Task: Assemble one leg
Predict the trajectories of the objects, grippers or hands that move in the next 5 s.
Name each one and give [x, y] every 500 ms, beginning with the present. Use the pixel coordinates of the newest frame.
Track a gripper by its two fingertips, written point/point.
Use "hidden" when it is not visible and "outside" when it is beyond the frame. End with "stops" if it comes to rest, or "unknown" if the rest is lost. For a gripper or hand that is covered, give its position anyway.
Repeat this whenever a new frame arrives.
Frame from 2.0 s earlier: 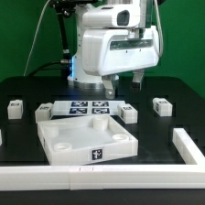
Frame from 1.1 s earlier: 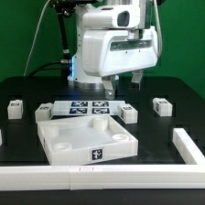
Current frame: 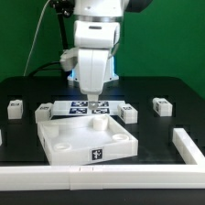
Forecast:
white square tabletop: [86, 139] [86, 139] [86, 139] [86, 139] [86, 139] [87, 141] [90, 141] [105, 142] [121, 144] [138, 147] [142, 148]
gripper: [94, 107]/[96, 96] [91, 116]/[87, 104] [88, 123]/[80, 109] [89, 130]/[81, 115] [86, 131]/[80, 118] [83, 125]/[82, 123] [83, 125]/[83, 123] [105, 126]/[104, 124] [127, 128]/[127, 126] [140, 131]/[139, 129] [143, 131]/[143, 129]

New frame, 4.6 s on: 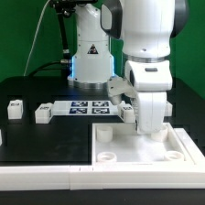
gripper: [141, 131]/[140, 129] [143, 132]/[142, 129] [145, 138]/[140, 123] [145, 138]/[140, 123] [144, 115]/[140, 103] [140, 106]/[139, 95] [134, 105]/[146, 96] [143, 101]/[166, 97] [150, 98]/[178, 97] [162, 99]/[187, 97] [157, 100]/[182, 98]

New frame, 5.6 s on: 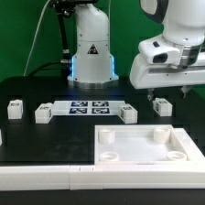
white table leg with markers: [163, 107] [163, 107] [163, 107] [163, 107] [163, 107] [162, 107] [162, 101] [162, 86] [166, 88] [167, 79] [167, 79]
gripper: [155, 100]/[178, 97] [153, 98]/[176, 95] [151, 100]/[173, 98] [149, 102]/[171, 101] [150, 104]/[171, 103] [156, 103]/[165, 103] [156, 103]/[165, 102] [156, 80]/[166, 80] [160, 85]/[170, 84] [159, 78]/[170, 77] [157, 79]/[168, 77]

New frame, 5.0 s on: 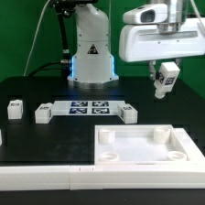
white table leg with markers: [167, 79] [167, 83] [168, 84] [170, 85] [172, 91] [174, 100] [176, 109] [176, 114] [176, 120] [178, 127] [179, 133]
gripper: [157, 79]/[168, 77] [156, 83]/[169, 81] [157, 86]/[171, 83] [160, 85]/[174, 83] [161, 91]/[175, 89] [155, 94]/[170, 92] [163, 107]/[178, 104] [165, 113]/[180, 110] [164, 122]/[180, 119] [166, 127]/[181, 124] [166, 136]/[182, 132]

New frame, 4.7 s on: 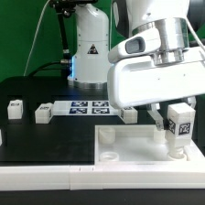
white table leg with markers: [180, 128] [178, 136] [179, 136] [179, 136] [179, 136] [179, 136] [179, 136] [179, 136] [178, 136] stops
gripper: [167, 128]/[183, 125] [166, 137]/[182, 134] [163, 138]/[185, 133] [157, 139]/[191, 132] [155, 122]/[191, 116] [158, 122]/[194, 113] [164, 123]/[199, 112] [160, 127]/[198, 119] [158, 132]/[194, 124] [167, 130]/[184, 126] [167, 129]/[185, 128]

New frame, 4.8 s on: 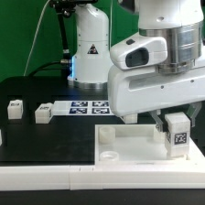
gripper: [167, 130]/[185, 127] [168, 128]/[186, 129] [176, 127]/[188, 132] [169, 125]/[196, 133] [161, 130]/[202, 129] [158, 133]/[197, 127] [169, 131]/[186, 129] [168, 130]/[186, 132] [172, 129]/[183, 134] [171, 126]/[189, 138] [162, 126]/[201, 132]

